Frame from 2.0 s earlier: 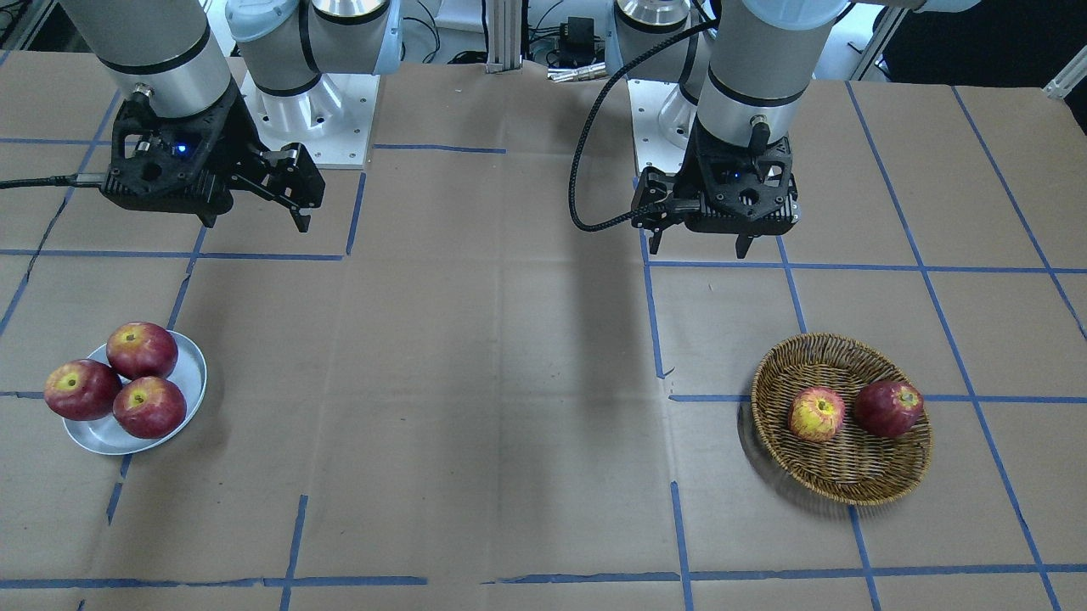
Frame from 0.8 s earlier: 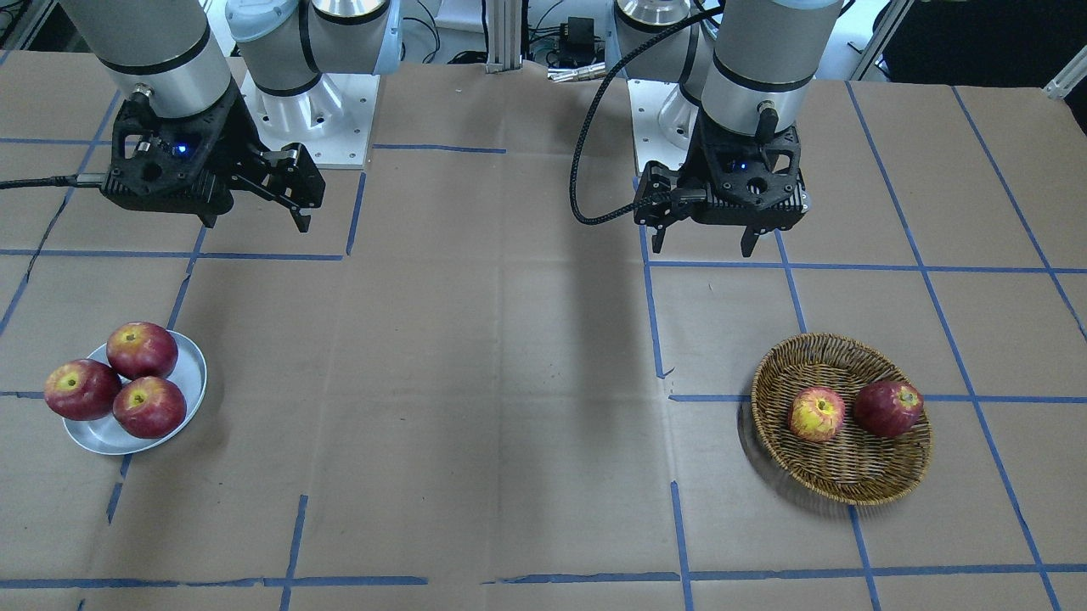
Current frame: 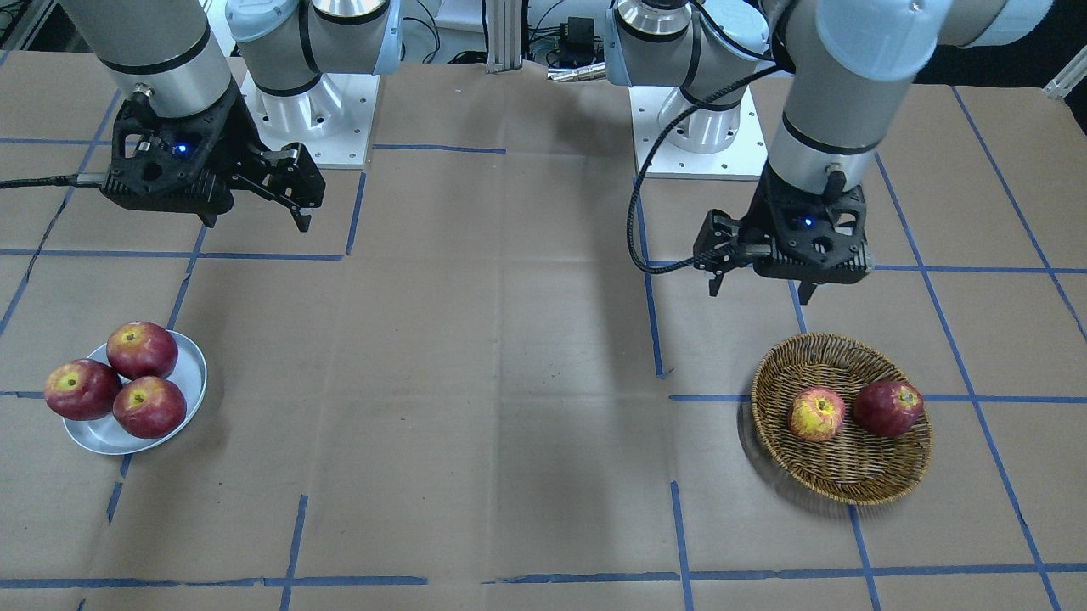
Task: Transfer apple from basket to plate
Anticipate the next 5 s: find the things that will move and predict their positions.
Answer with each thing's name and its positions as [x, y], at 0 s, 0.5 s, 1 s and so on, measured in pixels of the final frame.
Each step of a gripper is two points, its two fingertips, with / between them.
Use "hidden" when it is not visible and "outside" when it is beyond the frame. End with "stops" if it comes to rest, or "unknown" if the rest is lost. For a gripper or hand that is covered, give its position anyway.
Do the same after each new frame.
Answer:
yellow-red apple: [817, 412] [817, 412] [817, 412] [817, 412] [817, 413] [818, 415] [820, 417] [772, 410] [682, 396] hidden hidden
robot's left gripper: [798, 299]/[717, 291] [871, 382]/[794, 366] [866, 424]/[797, 403] [858, 436]/[793, 415] [842, 427]/[780, 407] [835, 428]/[777, 409] [830, 431]/[792, 419] [826, 425]/[788, 416] [697, 405]/[658, 402] [551, 383]/[515, 383] [511, 383]/[477, 382]

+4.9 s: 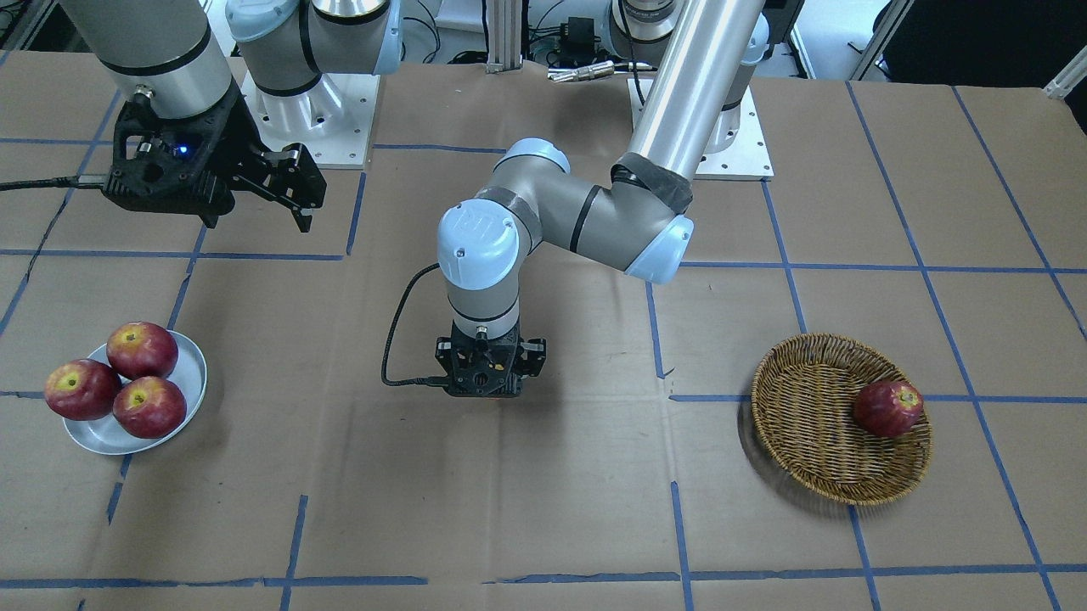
yellow-red apple: hidden hidden [493, 377] [493, 377] [493, 377] [493, 377] [493, 377] [493, 377] [493, 377] [493, 377] [470, 376]
robot's left gripper: [513, 383]/[478, 382] [510, 384]/[474, 384] [519, 381]/[462, 380] [567, 347]/[494, 342] [705, 230]/[621, 220] [768, 135]/[681, 124] [780, 138]/[693, 126] [778, 148]/[693, 136] stops
robot's right gripper: [304, 226]/[220, 222] [305, 226]/[220, 222] [305, 225]/[220, 221] [305, 225]/[220, 221] [305, 227]/[220, 223] [328, 255]/[245, 250] [443, 316]/[367, 309] [513, 363]/[446, 356] [522, 372]/[460, 368] [521, 381]/[462, 377] [513, 387]/[473, 384]

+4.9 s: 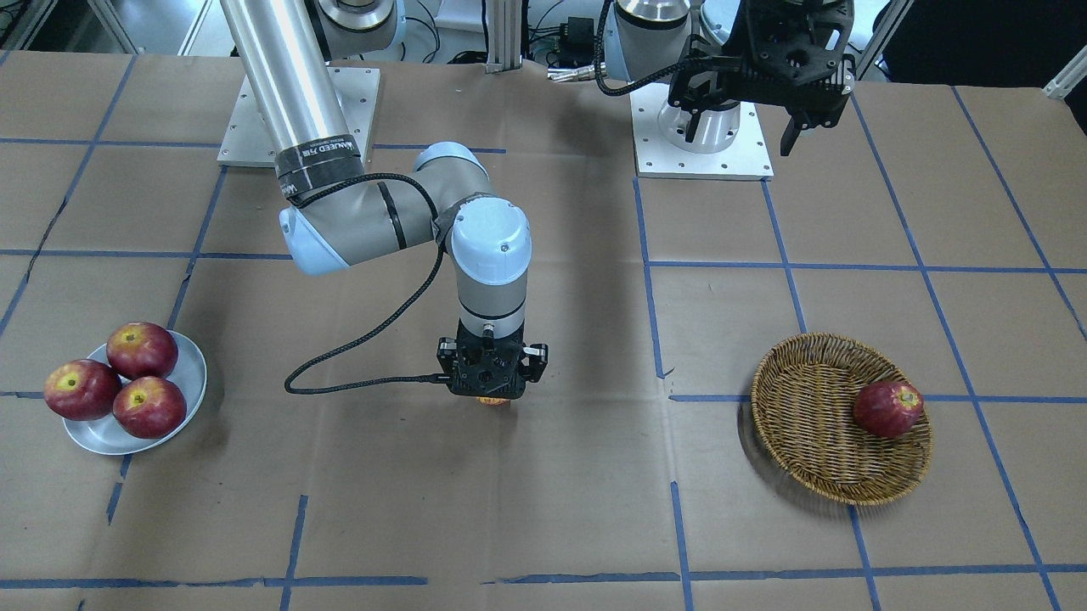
yellow-red apple: [493, 377] [355, 370] [218, 363] [80, 355] [79, 360] [90, 365] [96, 365] stops
robot's right gripper: [513, 386]/[472, 383] [503, 384]/[461, 381] [348, 370]/[300, 368] [137, 358]/[85, 362] [97, 357]/[51, 365] [125, 370]/[83, 378] [127, 371]/[81, 379] [122, 357]/[43, 370] [139, 316]/[53, 325] [244, 260]/[158, 258] [316, 240]/[233, 236]

